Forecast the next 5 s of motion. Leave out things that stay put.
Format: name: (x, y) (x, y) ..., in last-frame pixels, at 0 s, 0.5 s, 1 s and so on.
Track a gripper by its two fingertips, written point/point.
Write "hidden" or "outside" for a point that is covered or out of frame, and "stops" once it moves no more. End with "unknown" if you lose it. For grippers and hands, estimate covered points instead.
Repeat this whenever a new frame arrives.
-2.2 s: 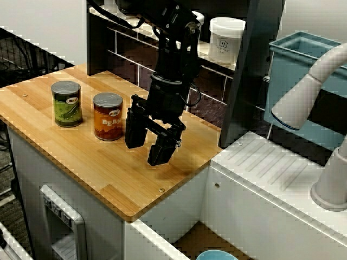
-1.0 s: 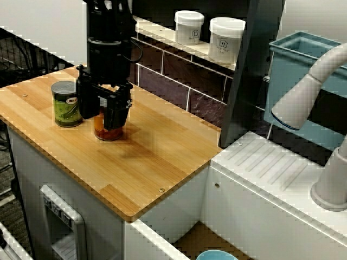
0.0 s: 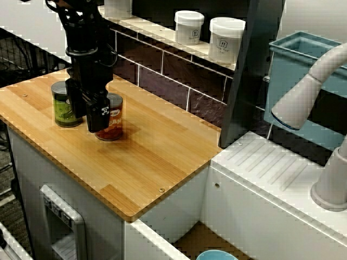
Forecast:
orange beans can: (108, 116) (115, 117) (140, 117) (161, 117) stops
green can: (67, 104) (67, 104) (67, 104) (67, 104) (67, 104) (67, 104) (67, 104) (67, 104) (67, 103) (61, 95) (51, 87)
black gripper: (79, 116)/(97, 131) (93, 125)/(108, 140) (119, 121)/(137, 135) (139, 119)/(159, 134) (127, 114)/(145, 128) (105, 110)/(123, 122) (89, 110)/(107, 121) (79, 115)/(97, 127) (79, 109)/(97, 120) (71, 96)/(89, 107) (61, 86)/(78, 95)

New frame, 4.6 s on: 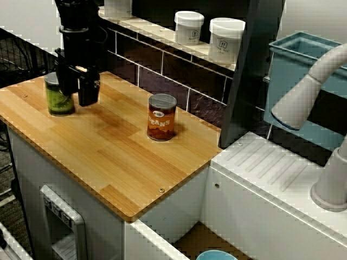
green can: (60, 94) (48, 86) (42, 81) (42, 81) (42, 81) (42, 81) (42, 81) (42, 81) (42, 81) (42, 81) (46, 82)
black gripper: (69, 94)/(87, 105) (59, 84)/(76, 93) (55, 76)/(73, 83) (61, 71)/(79, 74) (49, 59)/(68, 61) (28, 43)/(48, 47) (20, 41)/(39, 45) (15, 42)/(33, 46) (12, 46)/(29, 51) (13, 57)/(29, 64) (18, 66)/(34, 73)

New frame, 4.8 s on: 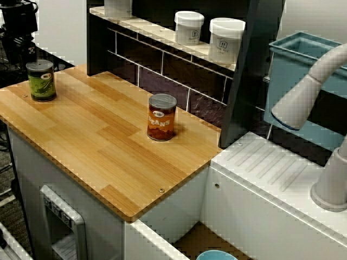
green can: (42, 81) (52, 85) (62, 89) (68, 94) (73, 98) (75, 100) (75, 100) (77, 100) (83, 100) (99, 99) (101, 98)
black gripper: (14, 64)/(29, 71) (25, 70)/(41, 76) (37, 75)/(53, 81) (41, 77)/(56, 82) (45, 78)/(60, 83) (36, 81)/(49, 87) (31, 92)/(42, 101) (37, 105)/(50, 114) (60, 103)/(74, 113) (76, 102)/(91, 112) (75, 102)/(90, 112)

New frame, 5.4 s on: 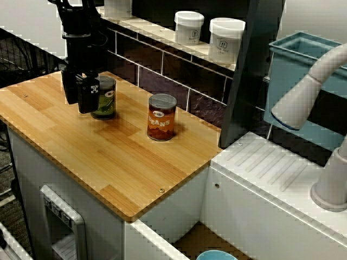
black gripper: (74, 102)/(88, 112) (81, 110)/(91, 119) (97, 116)/(106, 127) (115, 129)/(123, 141) (124, 126)/(134, 139) (131, 113)/(147, 126) (138, 97)/(158, 109) (140, 86)/(162, 97) (133, 82)/(155, 93) (126, 83)/(149, 94) (127, 80)/(149, 92)

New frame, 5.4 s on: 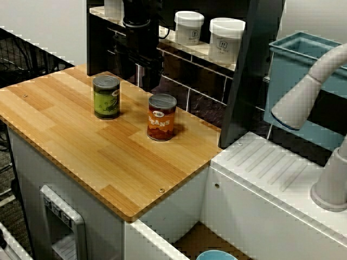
orange beans can: (162, 117) (169, 124) (176, 130) (187, 139) (200, 151) (210, 174) (208, 242) stops
light blue bowl: (217, 257) (217, 257) (217, 257) (217, 257) (217, 257) (218, 255) (223, 245) stops
black gripper: (128, 79)/(150, 90) (134, 91)/(155, 102) (141, 104)/(161, 113) (149, 114)/(170, 124) (156, 123)/(177, 134) (156, 129)/(177, 141) (148, 125)/(168, 136) (122, 98)/(140, 111) (110, 84)/(130, 95) (113, 68)/(135, 78) (111, 61)/(133, 70)

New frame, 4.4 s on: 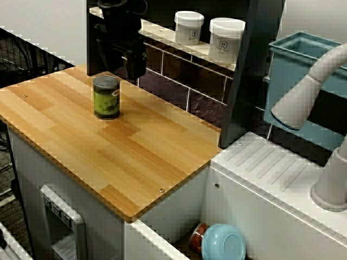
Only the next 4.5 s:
green can: (107, 97) (107, 97) (107, 97) (107, 97) (107, 97) (105, 99) (102, 102) (98, 106) (94, 110) (93, 112)
black gripper: (114, 69)/(135, 79) (112, 62)/(133, 71) (110, 64)/(132, 73) (109, 68)/(130, 77) (108, 72)/(129, 82) (105, 80)/(127, 89) (102, 89)/(124, 99) (95, 89)/(116, 99) (88, 89)/(109, 99) (78, 91)/(97, 101)

